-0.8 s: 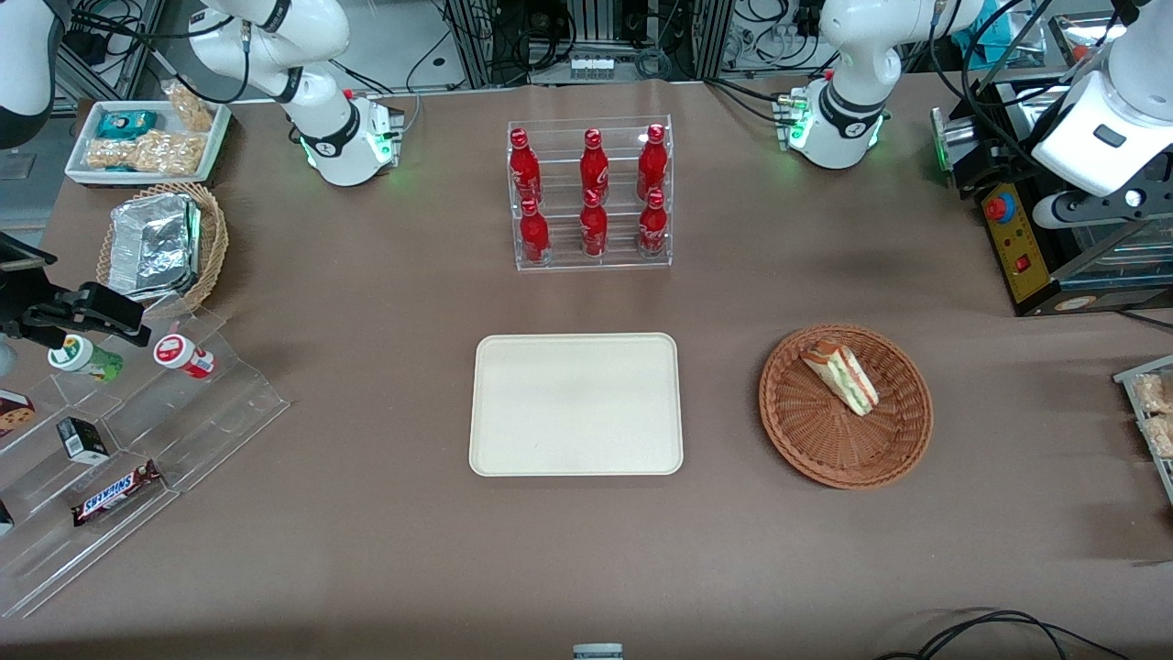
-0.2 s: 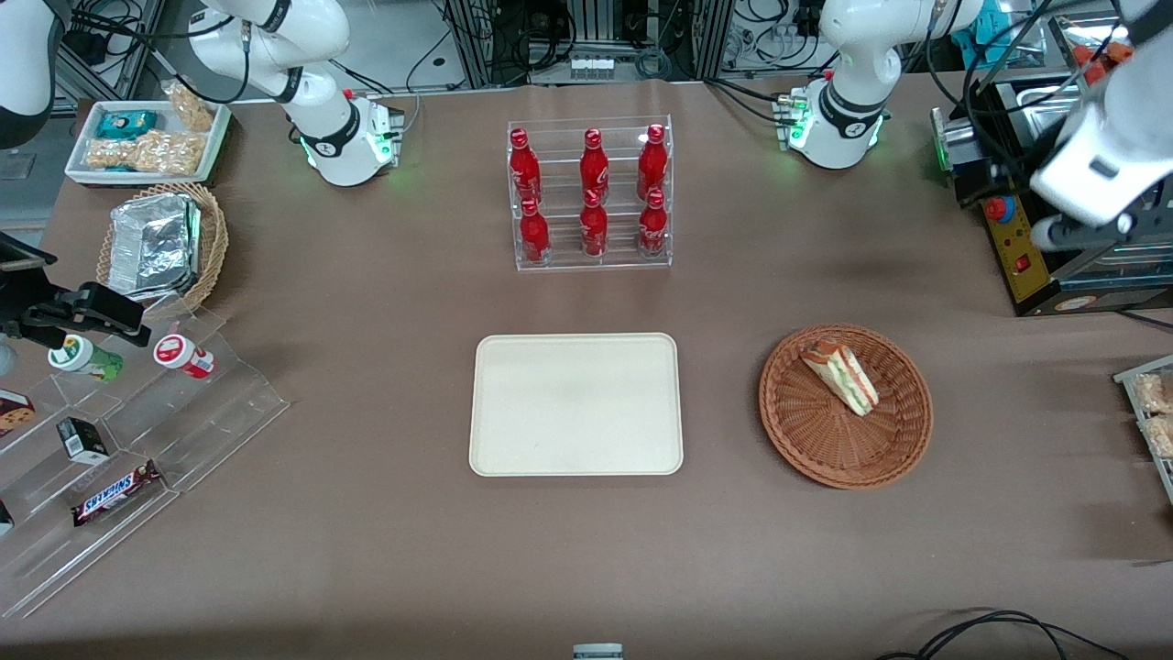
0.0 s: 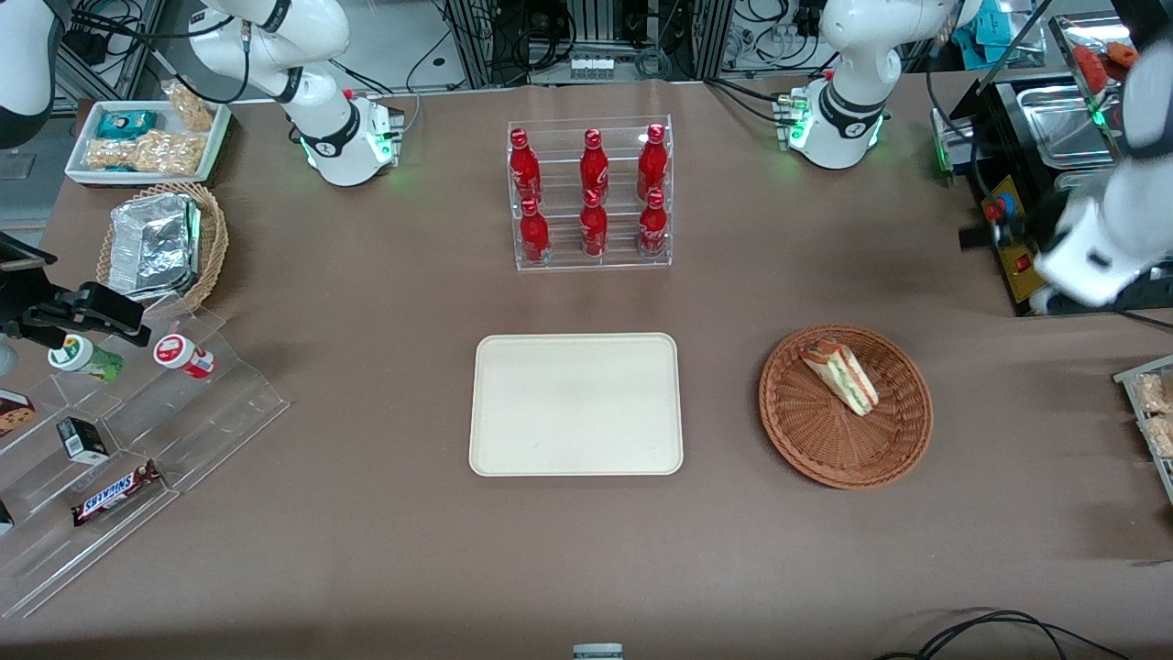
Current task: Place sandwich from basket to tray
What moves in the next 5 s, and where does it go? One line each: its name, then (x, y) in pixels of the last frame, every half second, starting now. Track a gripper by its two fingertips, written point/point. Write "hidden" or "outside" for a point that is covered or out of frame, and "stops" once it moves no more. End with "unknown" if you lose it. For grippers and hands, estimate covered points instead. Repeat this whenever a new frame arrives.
wrapped triangular sandwich: (841, 376) (841, 376) (841, 376) (841, 376) (841, 376) (834, 376) (799, 336) hidden hidden hidden (585, 381)
gripper: (966, 240)/(1037, 228) (936, 335)/(992, 310) (904, 373)/(950, 341) (842, 398)/(879, 361) (830, 394)/(865, 360) (820, 382)/(832, 366) (805, 337)/(812, 329) (671, 322)/(679, 319) (600, 346)/(608, 345) (584, 364)/(595, 363) (577, 371)/(597, 370)

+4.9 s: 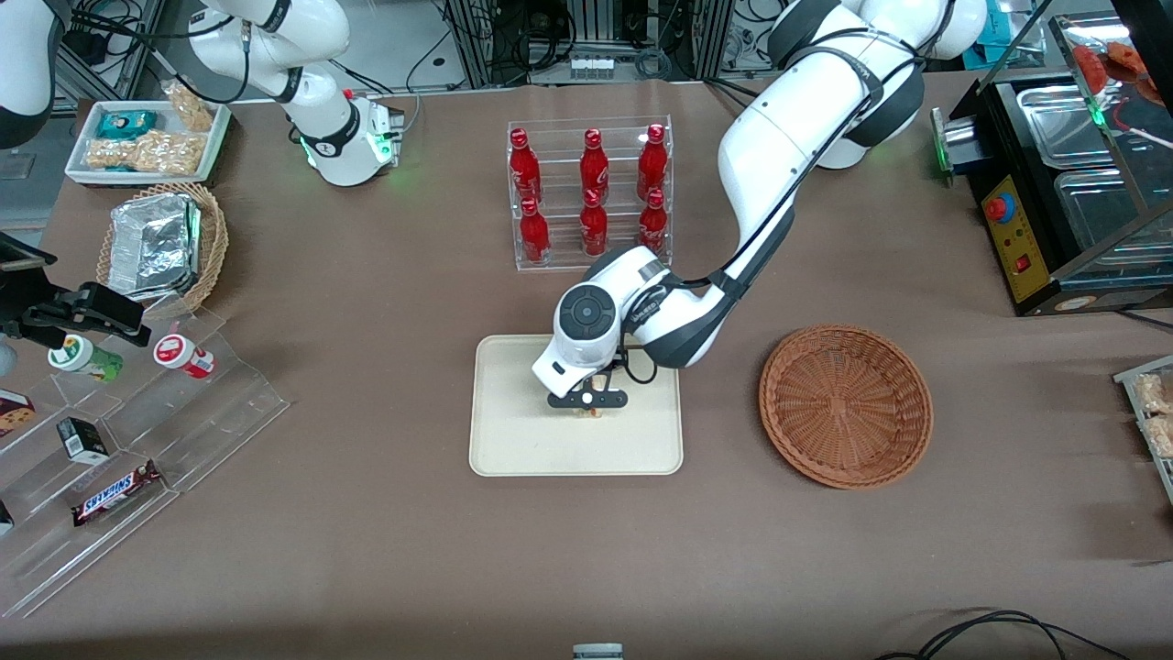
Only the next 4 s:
gripper: (579, 370)/(596, 369) (567, 374)/(601, 373) (571, 368)/(625, 354) (731, 284)/(796, 266) (865, 236)/(937, 222) (930, 198)/(1007, 190) (942, 199)/(1021, 190) (947, 198)/(1026, 188) (959, 197)/(1040, 189)

